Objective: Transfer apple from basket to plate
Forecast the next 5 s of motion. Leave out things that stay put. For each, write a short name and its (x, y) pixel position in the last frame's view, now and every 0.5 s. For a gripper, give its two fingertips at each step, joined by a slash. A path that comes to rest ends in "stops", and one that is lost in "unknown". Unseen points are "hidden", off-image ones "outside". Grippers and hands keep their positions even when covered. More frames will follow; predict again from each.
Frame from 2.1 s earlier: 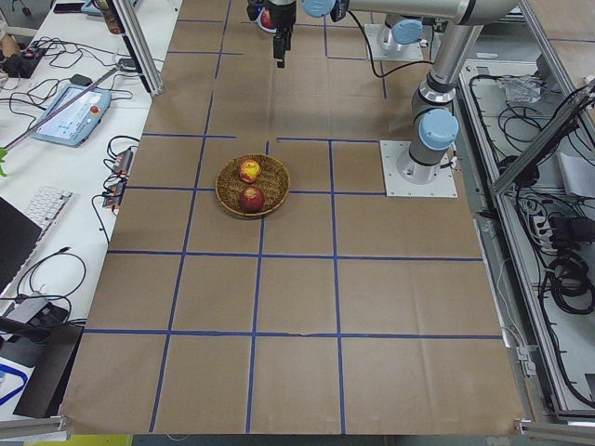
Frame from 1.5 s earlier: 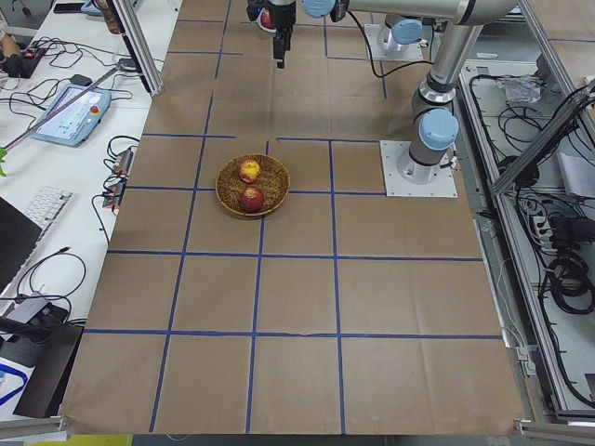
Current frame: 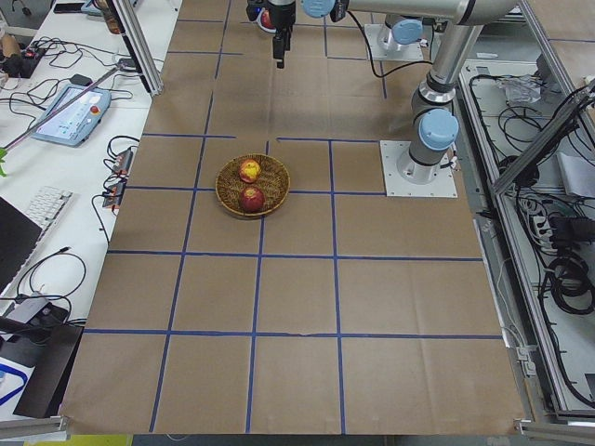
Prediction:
yellow-red apple: (249, 171) (249, 171) (249, 171) (249, 171) (249, 168) (250, 162) (252, 147) (259, 101) (262, 98) (265, 94) (267, 92)
robot's left gripper: (281, 68)/(287, 52) (271, 76)/(281, 60) (253, 136)/(266, 119) (245, 168)/(258, 150) (244, 177)/(257, 160) (246, 180)/(257, 165) (248, 157)/(255, 147) (258, 108)/(262, 99) (265, 93)/(269, 85) (265, 97)/(269, 89) (266, 99)/(269, 91)

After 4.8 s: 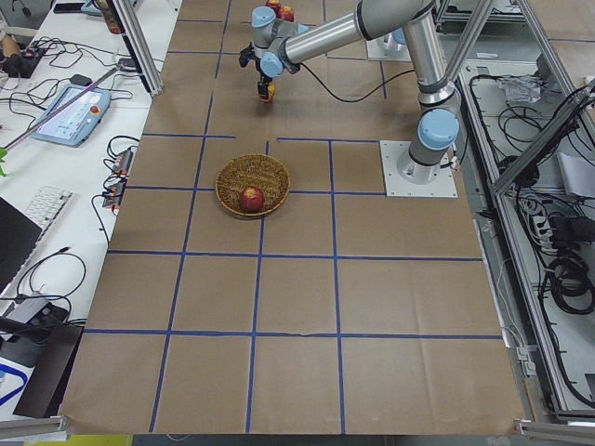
yellow-red apple: (267, 92) (267, 93) (267, 93) (267, 93) (267, 93) (267, 93) (267, 93) (267, 93) (267, 93) (266, 88) (265, 77)
robot's left gripper: (266, 98)/(269, 91) (266, 99)/(270, 91) (267, 98)/(270, 90) (266, 98)/(271, 86) (261, 81)/(268, 67) (266, 69)/(275, 55) (270, 68)/(280, 53) stops
robot's right gripper: outside outside outside outside outside outside (276, 5)/outside (268, 40)/(273, 27) (261, 72)/(266, 59) (262, 95)/(267, 81) (266, 103)/(270, 90)

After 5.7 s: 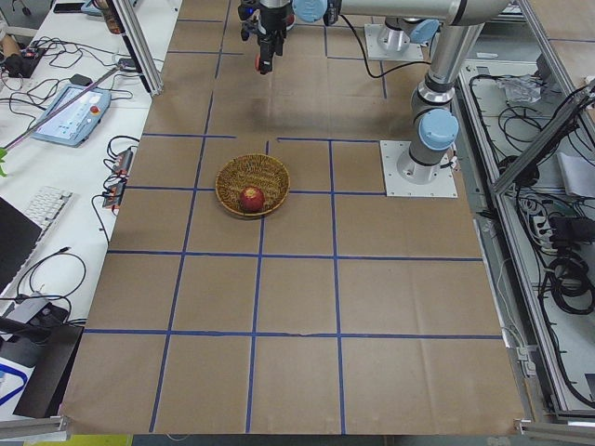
robot's right gripper: (265, 75)/(269, 66) (268, 30)/(271, 22) (276, 3)/outside (277, 5)/outside (278, 9)/(278, 3) (278, 11)/(278, 2) outside outside outside stops

